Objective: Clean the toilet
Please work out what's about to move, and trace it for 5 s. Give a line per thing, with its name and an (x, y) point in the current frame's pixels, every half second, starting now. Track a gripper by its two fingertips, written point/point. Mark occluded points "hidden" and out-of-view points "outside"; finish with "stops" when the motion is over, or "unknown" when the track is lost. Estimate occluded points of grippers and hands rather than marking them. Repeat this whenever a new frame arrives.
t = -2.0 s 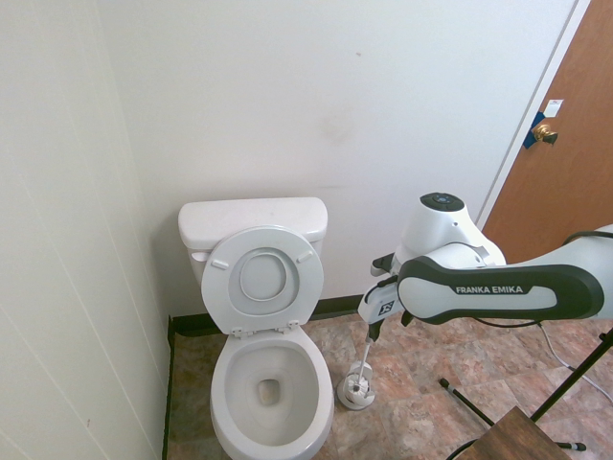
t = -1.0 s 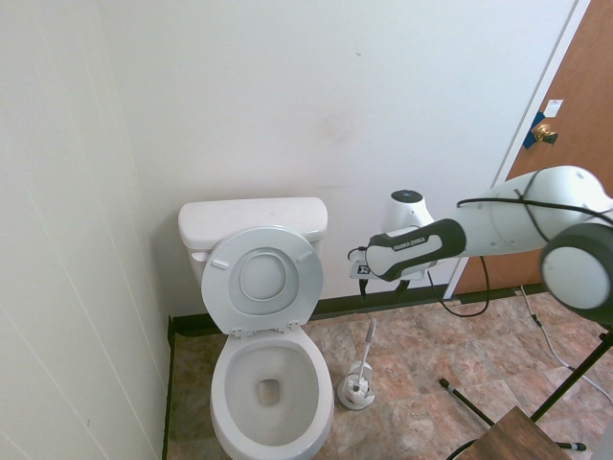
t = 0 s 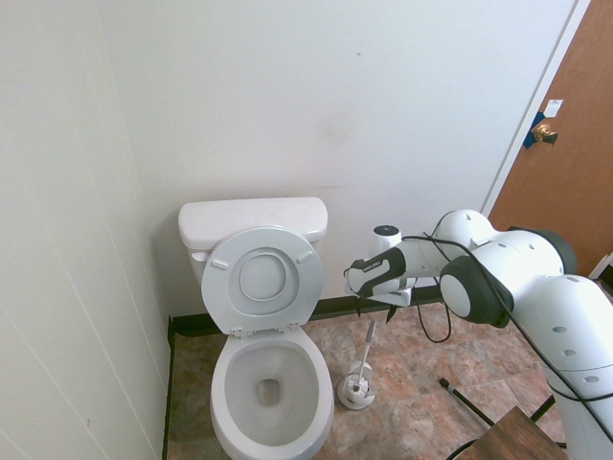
white toilet brush: (362, 365) (362, 365) (362, 365) (362, 365) (362, 365) (362, 364) (363, 364) (366, 366) (370, 367) (382, 346) (393, 321)
robot gripper: (359, 317)/(386, 323) (357, 324)/(383, 330) (357, 331)/(381, 337) (357, 332)/(379, 338) (361, 335)/(375, 338) (364, 335)/(373, 337) (367, 337)/(374, 338) (372, 342)/(379, 344) (376, 348)/(383, 350) (391, 323)/(397, 324) (403, 295)/(410, 297)

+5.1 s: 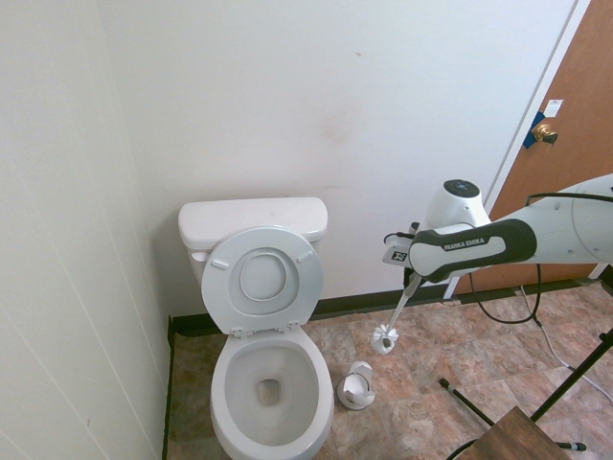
white toilet brush: (395, 317) (369, 311) (328, 321) (283, 344) (265, 349) (255, 363) (247, 371) (252, 387) (274, 394) (271, 382) (249, 372)
robot gripper: (405, 291)/(412, 293) (379, 284)/(386, 285) (335, 294)/(343, 296) (283, 322)/(292, 323) (259, 331)/(269, 331) (248, 348)/(256, 348) (239, 358)/(248, 358) (245, 378)/(253, 378) (269, 390)/(278, 390) (267, 374)/(275, 374) (243, 359)/(252, 359)

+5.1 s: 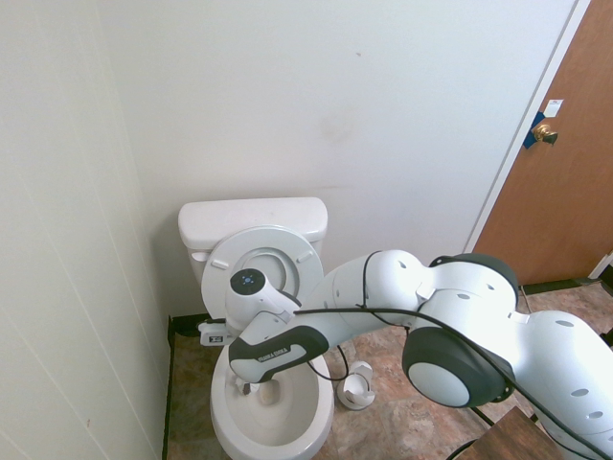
white toilet brush: (246, 371) (249, 381) (263, 347) (321, 313) (368, 312) (369, 333) (371, 354) (367, 361) (363, 364) stops
robot gripper: (240, 357)/(249, 357) (243, 370)/(251, 370) (260, 335)/(269, 335) (323, 297)/(332, 299) (372, 295)/(379, 297) (372, 314)/(379, 316) (372, 333)/(378, 334) (365, 340)/(373, 341) (361, 343)/(369, 344) (359, 340)/(367, 341) (362, 336)/(370, 337)

